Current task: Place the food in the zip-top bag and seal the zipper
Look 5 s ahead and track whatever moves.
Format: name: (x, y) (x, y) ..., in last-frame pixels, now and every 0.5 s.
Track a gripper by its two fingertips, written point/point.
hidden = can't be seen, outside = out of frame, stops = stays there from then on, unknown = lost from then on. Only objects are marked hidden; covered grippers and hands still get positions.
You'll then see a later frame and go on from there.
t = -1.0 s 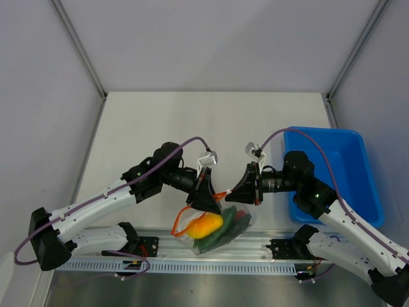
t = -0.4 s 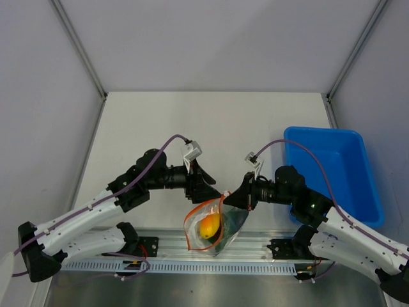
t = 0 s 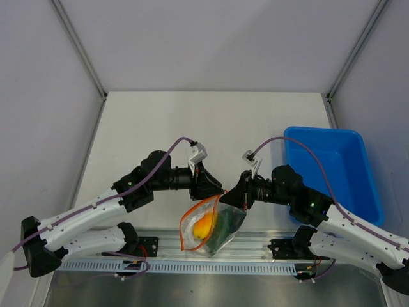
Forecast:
robot's left gripper: (223, 186)/(224, 191) (224, 187)/(224, 189) (225, 189)/(225, 190) (226, 191)/(226, 192) (226, 192)/(226, 192) (227, 193)/(227, 193) (221, 204)/(221, 204) (218, 210)/(218, 210) (221, 208)/(221, 208) (221, 210)/(221, 210) (220, 212)/(220, 212)
robot's right gripper: (219, 199)/(219, 199) (220, 198)/(220, 198) (220, 198)/(220, 198) (220, 198)/(220, 198) (222, 195)/(222, 195) (228, 191)/(228, 191) (229, 192)/(229, 192) (226, 193)/(232, 186) (228, 204)/(230, 196) (224, 210)/(226, 203) (223, 208)/(224, 198)

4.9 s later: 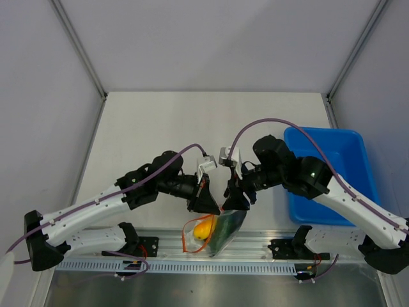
clear zip-top bag of toy food with orange zipper: (214, 231) (213, 232) (212, 232) (212, 232) (212, 229) (212, 222) (213, 215) (213, 211) (213, 206) (212, 185) (212, 164)
robot's left gripper: (220, 212)/(220, 212) (219, 214)/(219, 214) (219, 213)/(219, 213) (221, 211)/(221, 211) (219, 209)/(219, 209) (213, 204)/(213, 204) (200, 206)/(200, 206) (187, 209)/(187, 209) (176, 211)/(176, 211) (156, 184)/(177, 191) (150, 182)/(170, 188)
robot's right gripper: (223, 207)/(224, 196) (224, 211)/(224, 204) (224, 212)/(224, 206) (221, 214)/(221, 212) (221, 209)/(221, 209) (225, 196)/(225, 196) (233, 189)/(233, 189) (234, 188)/(234, 188) (235, 187)/(235, 187) (231, 180)/(231, 180) (230, 141)/(230, 141)

